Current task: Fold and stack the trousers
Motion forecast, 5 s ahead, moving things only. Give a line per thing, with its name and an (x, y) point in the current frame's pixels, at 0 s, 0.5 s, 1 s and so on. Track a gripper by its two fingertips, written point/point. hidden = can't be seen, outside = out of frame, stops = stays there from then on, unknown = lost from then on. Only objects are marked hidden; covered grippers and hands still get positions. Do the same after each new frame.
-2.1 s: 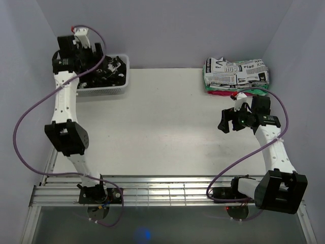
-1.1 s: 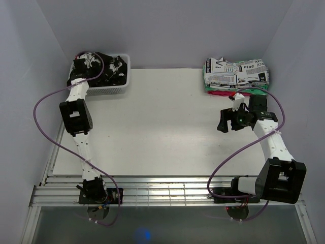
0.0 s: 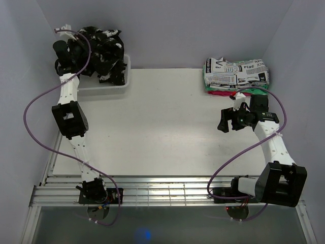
black and white patterned trousers: (100, 53) (99, 34) (109, 23) (127, 23) (165, 35) (173, 94) (166, 131) (164, 138) stops
robot's left gripper: (95, 41)/(95, 41) (89, 16)/(89, 16) outside outside outside (167, 79)/(167, 79) (152, 120)/(157, 130) (117, 117)/(126, 122) (122, 122)/(128, 131) (157, 128)/(157, 143) (156, 160)/(156, 160)
robot's right gripper: (218, 128)/(231, 124) (218, 128)/(231, 124) (218, 126)/(231, 122) (218, 125)/(231, 121) (218, 125)/(231, 121) (224, 123)/(237, 120) (215, 132)/(226, 127) (202, 139)/(210, 132) (198, 140)/(207, 132) (200, 134)/(201, 133) (198, 122)/(198, 122)

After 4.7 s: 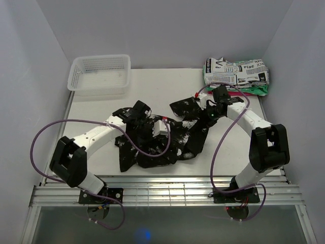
black and white patterned trousers: (164, 136) (162, 136) (161, 136) (161, 136) (162, 133) (165, 127) (153, 133) (143, 139) (133, 139) (130, 138) (127, 137)
robot's left gripper: (153, 145)/(153, 147) (163, 170)/(161, 176) (174, 144)/(174, 160) (179, 153)/(179, 164) (171, 120)/(171, 120) (134, 89)/(134, 89) (114, 100)/(114, 100) (90, 99)/(90, 99) (73, 104)/(73, 104) (74, 108)/(74, 108) (72, 109)/(72, 109)
robot's right gripper: (200, 128)/(200, 128) (197, 119)/(197, 119) (197, 119)/(197, 119) (197, 119)/(197, 119) (199, 118)/(199, 118) (195, 102)/(195, 102) (184, 111)/(184, 111) (159, 104)/(159, 104) (183, 100)/(190, 92) (214, 113)/(216, 102) (206, 113)/(204, 101)

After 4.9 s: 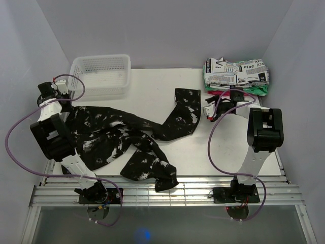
black and white patterned trousers: (127, 137) (126, 136) (128, 136) (138, 138) (144, 137) (137, 131) stops
robot's left gripper: (72, 108)/(72, 108) (71, 109)/(71, 109) (72, 110)/(72, 110) (72, 109)/(72, 109) (74, 110)/(74, 110) (64, 104)/(72, 103) (69, 102)/(84, 105) (92, 131)/(104, 133) (96, 134)/(107, 134) (96, 134)/(107, 133) (95, 132)/(105, 131)
robot's right gripper: (207, 112)/(205, 100) (196, 105)/(195, 100) (209, 103)/(209, 103) (247, 117)/(247, 117) (245, 124)/(245, 124) (232, 109)/(235, 96) (196, 136)/(196, 123) (162, 169)/(158, 157) (132, 173)/(131, 158) (127, 174)/(126, 165) (139, 158)/(139, 158)

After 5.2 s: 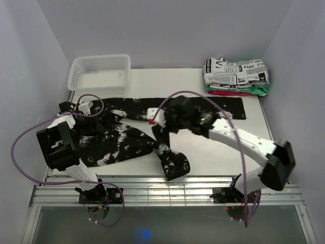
black and white patterned trousers: (138, 127) (141, 126) (145, 126) (150, 129) (151, 129) (151, 129) (141, 125) (141, 124) (145, 125) (151, 129) (153, 129)
robot's left gripper: (94, 132)/(104, 131) (92, 130)/(102, 128) (91, 130)/(101, 127) (92, 126)/(104, 125) (98, 126)/(108, 128) (99, 128)/(109, 130) (98, 126)/(108, 126) (90, 127)/(101, 125) (74, 154)/(88, 152) (81, 160)/(81, 160) (56, 141)/(68, 142)
robot's right gripper: (160, 128)/(160, 128) (230, 120)/(230, 119) (258, 114)/(258, 114) (246, 141)/(253, 125) (240, 139)/(241, 126) (236, 143)/(236, 133) (243, 116)/(243, 116) (240, 135)/(240, 135) (249, 136)/(250, 136) (248, 144)/(248, 144) (246, 159)/(251, 142)

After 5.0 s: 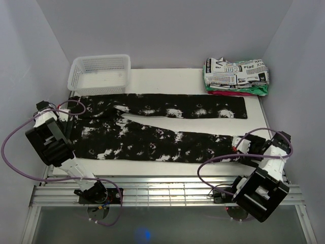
black and white patterned trousers: (153, 129) (153, 129) (154, 130) (155, 132) (155, 133) (155, 134) (156, 135) (157, 136) stops
robot's left gripper: (56, 141)/(68, 142) (76, 125)/(88, 129) (86, 140)/(97, 143) (85, 129)/(96, 133) (97, 125)/(107, 126) (95, 130)/(106, 130) (98, 133)/(107, 137) (87, 96)/(97, 100) (88, 109)/(98, 110) (74, 105)/(83, 107) (81, 102)/(86, 107)
robot's right gripper: (246, 159)/(251, 142) (242, 128)/(246, 118) (238, 152)/(242, 145) (241, 115)/(248, 107) (227, 118)/(230, 109) (236, 113)/(236, 113) (244, 123)/(247, 115) (247, 94)/(250, 89) (232, 113)/(233, 111) (235, 126)/(236, 123) (244, 109)/(247, 99)

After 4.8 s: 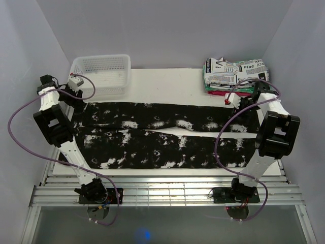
black and white patterned trousers: (157, 137) (157, 137) (157, 137) (157, 137) (160, 137) (159, 141) (157, 147) (157, 152) (157, 157) stops
robot's left gripper: (79, 100)/(84, 104) (80, 99)/(85, 106) (85, 107)/(86, 109) (85, 108)/(86, 109) (85, 108)/(86, 109) (76, 104)/(78, 106) (64, 123)/(66, 124) (70, 155)/(72, 156) (59, 167)/(71, 176) (73, 154)/(81, 161) (78, 161)/(85, 162)
robot's right gripper: (239, 120)/(241, 110) (242, 112)/(245, 100) (242, 107)/(244, 95) (242, 112)/(242, 105) (244, 106)/(244, 106) (255, 98)/(255, 98) (262, 121)/(263, 121) (262, 152)/(262, 152) (252, 168)/(262, 158) (255, 142)/(261, 128) (237, 158)/(241, 150)

